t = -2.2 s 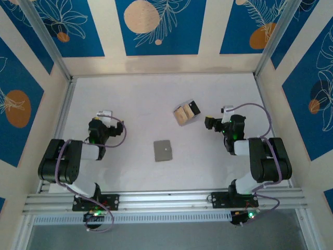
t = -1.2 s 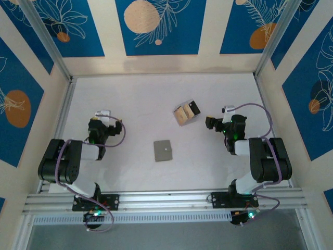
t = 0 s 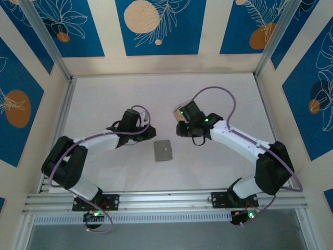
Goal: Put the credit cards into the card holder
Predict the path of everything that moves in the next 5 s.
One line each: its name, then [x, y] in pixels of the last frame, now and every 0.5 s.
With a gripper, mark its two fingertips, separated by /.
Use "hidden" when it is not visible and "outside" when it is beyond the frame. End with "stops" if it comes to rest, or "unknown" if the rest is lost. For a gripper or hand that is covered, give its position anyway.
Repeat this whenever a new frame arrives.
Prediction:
robot's left gripper: [156, 133]/[156, 133] [161, 143]/[161, 143] [161, 143]/[161, 143] [160, 143]/[160, 143] [160, 143]/[160, 143] [160, 144]/[160, 144] [160, 144]/[160, 144] [160, 144]/[160, 144] [157, 148]/[157, 148] [153, 153]/[153, 153] [154, 153]/[154, 153]
robot's right gripper: [180, 130]/[186, 130] [168, 147]/[173, 146] [163, 152]/[169, 150] [165, 150]/[168, 149] [173, 144]/[174, 144] [178, 146]/[183, 146] [165, 144]/[166, 144] [173, 144]/[173, 144] [174, 147]/[174, 147] stops

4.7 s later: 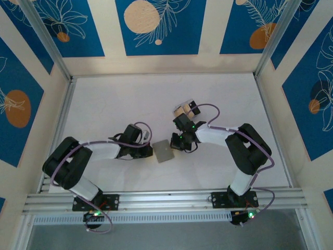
robot's left gripper: [153, 154]/[153, 154] [155, 153]/[155, 153] [158, 152]/[158, 152] [148, 151]/[149, 151] [135, 145]/[137, 145] [148, 148]/[148, 148] [149, 150]/[149, 150] [149, 150]/[149, 150] [148, 150]/[149, 150] [146, 150]/[151, 149] [143, 152]/[151, 153]
robot's right gripper: [173, 148]/[173, 148] [170, 148]/[170, 148] [163, 143]/[163, 143] [158, 146]/[158, 147] [149, 150]/[149, 150] [154, 152]/[154, 152] [159, 141]/[159, 141] [166, 145]/[166, 145] [157, 150]/[157, 150] [153, 150]/[155, 150] [151, 149]/[153, 150]

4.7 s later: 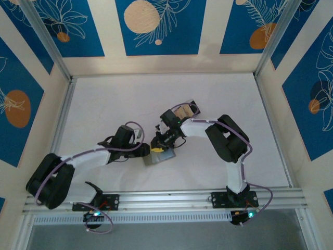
robot's left gripper: [143, 151]/[150, 150] [146, 158]/[155, 161] [147, 157]/[157, 161] [144, 156]/[152, 159] [144, 156]/[152, 159] [143, 153]/[152, 156] [135, 148]/[144, 150] [131, 151]/[139, 153] [133, 147]/[139, 147] [148, 147]/[152, 148] [144, 150]/[147, 151]
robot's right gripper: [152, 149]/[154, 150] [150, 148]/[153, 150] [149, 148]/[153, 150] [149, 143]/[155, 146] [154, 143]/[156, 143] [160, 150]/[160, 150] [160, 150]/[160, 151] [159, 150]/[159, 150] [161, 149]/[162, 149] [160, 149]/[160, 149] [162, 153]/[162, 153]

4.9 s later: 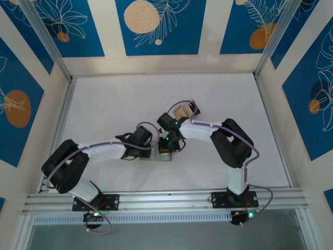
robot's left gripper: [144, 150]/[148, 151] [142, 150]/[145, 151] [139, 153]/[141, 153] [144, 148]/[146, 149] [141, 150]/[142, 151] stops
robot's right gripper: [162, 153]/[162, 153] [162, 151]/[162, 151] [160, 150]/[161, 150] [160, 150]/[160, 150] [160, 150]/[160, 150] [160, 150]/[160, 150] [174, 112]/[178, 113] [184, 108]/[189, 109] [182, 111]/[187, 111] [179, 111]/[184, 111] [179, 111]/[184, 111]

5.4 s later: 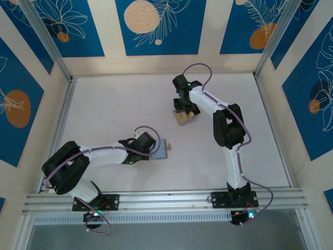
clear stand with credit cards: [186, 113] [181, 114] [178, 115] [175, 116] stops
robot's right gripper: [179, 111]/[184, 111] [174, 112]/[178, 112] [171, 112]/[175, 112] [169, 113]/[173, 113] [166, 114]/[171, 113] [173, 112]/[177, 112] [172, 113]/[175, 113] [171, 114]/[172, 114] [170, 114]/[171, 114] [169, 114]/[170, 114] [166, 114]/[168, 114]

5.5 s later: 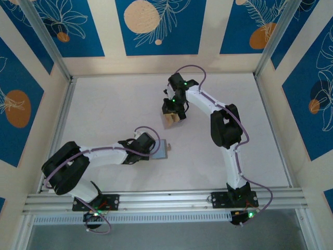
clear stand with credit cards: [173, 117] [173, 117] [173, 117] [173, 117] [173, 117] [170, 118] [168, 119] [167, 119] [165, 120] stops
robot's left gripper: [142, 151]/[143, 152] [142, 151]/[143, 151] [142, 151]/[143, 151] [142, 151]/[143, 151] [142, 151]/[143, 151] [142, 151]/[143, 151] [142, 151]/[143, 151] [142, 151]/[143, 151] [142, 151]/[143, 151] [143, 149]/[145, 149] [147, 133]/[147, 133]
robot's right gripper: [164, 114]/[167, 114] [167, 114]/[171, 113] [168, 116]/[171, 115] [168, 115]/[171, 114] [168, 116]/[171, 115] [164, 116]/[167, 116] [160, 116]/[163, 116] [158, 117]/[161, 116] [155, 118]/[159, 118] stops

